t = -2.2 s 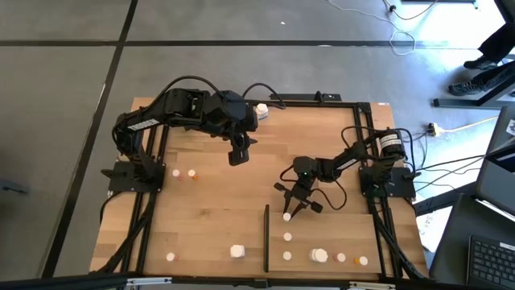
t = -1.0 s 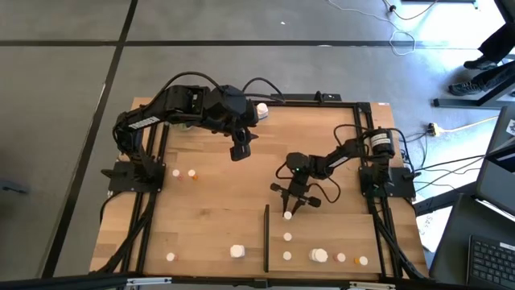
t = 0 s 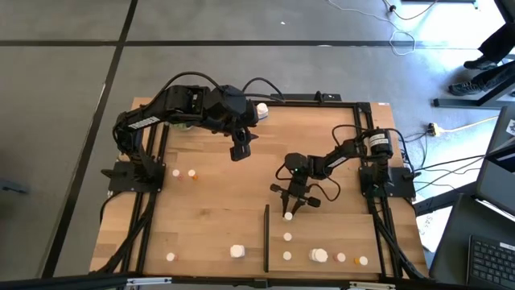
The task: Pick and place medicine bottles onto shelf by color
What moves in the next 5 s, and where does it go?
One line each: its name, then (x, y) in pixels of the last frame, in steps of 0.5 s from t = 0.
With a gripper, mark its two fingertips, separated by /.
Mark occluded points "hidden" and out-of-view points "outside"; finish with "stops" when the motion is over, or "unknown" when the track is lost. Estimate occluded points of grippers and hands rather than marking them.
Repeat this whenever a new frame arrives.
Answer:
robot's left gripper: (257, 127)/(259, 136) (257, 127)/(259, 136) (257, 126)/(259, 136) (256, 123)/(258, 133) (256, 123)/(258, 133) (256, 123)/(258, 133) (258, 133)/(259, 142) (258, 135)/(259, 145) (255, 147)/(254, 156) (255, 147)/(254, 156) (250, 144)/(250, 154)
robot's right gripper: (289, 219)/(283, 217) (287, 219)/(282, 217) (287, 220)/(282, 218) (286, 219)/(280, 217) (286, 219)/(280, 217) (286, 219)/(280, 217) (287, 220)/(278, 216) (289, 218)/(279, 214) (291, 218)/(280, 215) (291, 218)/(281, 215) (286, 207)/(276, 202)

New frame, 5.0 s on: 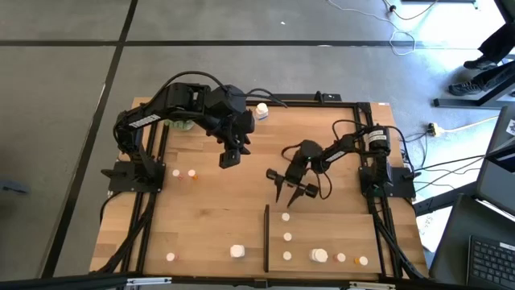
robot's left gripper: (250, 144)/(250, 154) (232, 146)/(234, 155) (218, 153)/(220, 164) (205, 154)/(206, 165) (188, 158)/(191, 166) (180, 165)/(186, 171) (173, 170)/(181, 174) stops
robot's right gripper: (286, 207)/(276, 202) (295, 185)/(284, 177) (279, 163)/(272, 153) (279, 146)/(277, 136) (292, 155)/(290, 145) (293, 158)/(290, 149) (292, 158)/(290, 149) (291, 157)/(288, 148) stops

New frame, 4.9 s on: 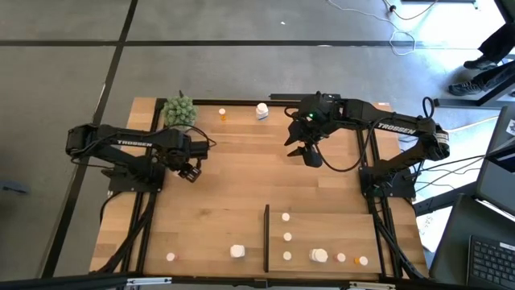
pink bottle with white cap: (178, 175) hidden hidden hidden hidden (238, 143) (252, 144) stops
robot's left gripper: (174, 170)/(181, 175) (172, 174)/(178, 178) (173, 175)/(177, 177) (174, 169)/(178, 172) (195, 151)/(199, 154) (224, 141)/(226, 145) (251, 139)/(252, 144) stops
robot's right gripper: (288, 156)/(285, 146) (288, 156)/(285, 146) (288, 156)/(285, 146) (286, 156)/(284, 146) (285, 158)/(282, 148) (284, 157)/(281, 147) (274, 149)/(272, 139) (263, 147)/(262, 138) (256, 150)/(255, 141) stops

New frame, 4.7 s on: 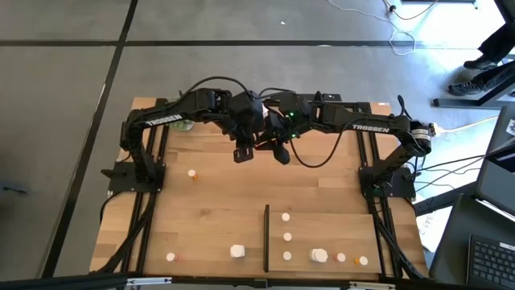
pink bottle with white cap: (255, 146) (255, 145) (256, 143) (265, 136) (283, 128) (312, 140) (331, 159) (338, 172) (339, 180) (340, 188) (338, 196)
robot's left gripper: (255, 142)/(256, 147) (255, 139)/(256, 146) (254, 135)/(256, 143) (249, 131)/(250, 139) (237, 123)/(239, 132) (236, 122)/(238, 131) (238, 120)/(240, 129) (245, 124)/(246, 133) (266, 131)/(267, 140) (286, 155)/(285, 165) (293, 175)/(291, 184)
robot's right gripper: (256, 148)/(255, 143) (255, 148)/(255, 142) (255, 147)/(255, 142) (257, 145)/(256, 140) (281, 133)/(282, 127) (311, 142)/(313, 137) (330, 167)/(329, 161) (343, 186)/(340, 180) (344, 189)/(340, 183) (341, 194)/(337, 189) (338, 203)/(334, 197)

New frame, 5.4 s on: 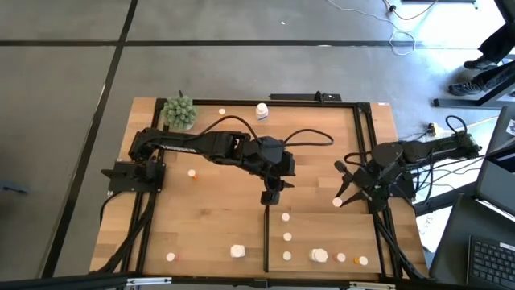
pink bottle with white cap: (337, 202) (331, 201) (326, 197) (325, 198) (323, 199) (322, 197) (320, 194) (321, 193) (320, 189) (320, 185) (319, 182)
robot's left gripper: (295, 177)/(294, 187) (298, 171)/(297, 181) (299, 172)/(299, 181) (302, 175)/(302, 185) (318, 178)/(317, 187) (319, 186)/(317, 195) (319, 186)/(318, 195) (317, 186)/(317, 194) (319, 183)/(320, 191) (321, 181)/(322, 190) (321, 179)/(322, 187)
robot's right gripper: (339, 206)/(334, 200) (332, 206)/(327, 202) (327, 202)/(322, 197) (325, 202)/(321, 198) (324, 203)/(320, 198) (322, 201)/(319, 196) (320, 198)/(317, 193) (321, 197)/(317, 192) (319, 191)/(316, 186) (318, 187)/(315, 181) (318, 185)/(315, 180)

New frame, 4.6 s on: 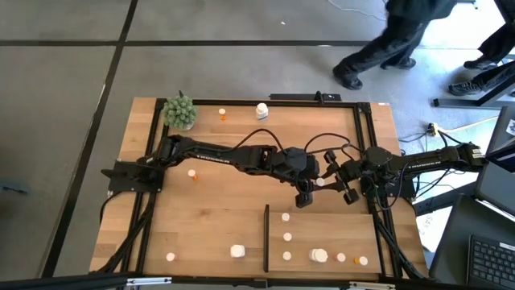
pink bottle with white cap: (319, 184) (319, 182) (319, 180) (319, 178) (321, 177) (322, 177) (321, 177) (321, 176) (321, 175) (322, 172) (322, 170)
robot's left gripper: (321, 181)/(322, 190) (320, 179)/(322, 187) (316, 176)/(318, 184) (315, 170)/(317, 178) (315, 172)/(318, 180) (317, 172)/(320, 180) (319, 173)/(322, 180) (320, 173)/(322, 179) stops
robot's right gripper: (318, 187)/(315, 181) (317, 185)/(315, 179) (317, 184)/(315, 178) (319, 182)/(316, 176) (321, 181)/(318, 174) (322, 180)/(319, 174) (321, 179)/(319, 173) (321, 179)/(319, 173) (321, 178)/(318, 172) (321, 178)/(319, 169) (320, 174)/(318, 166)

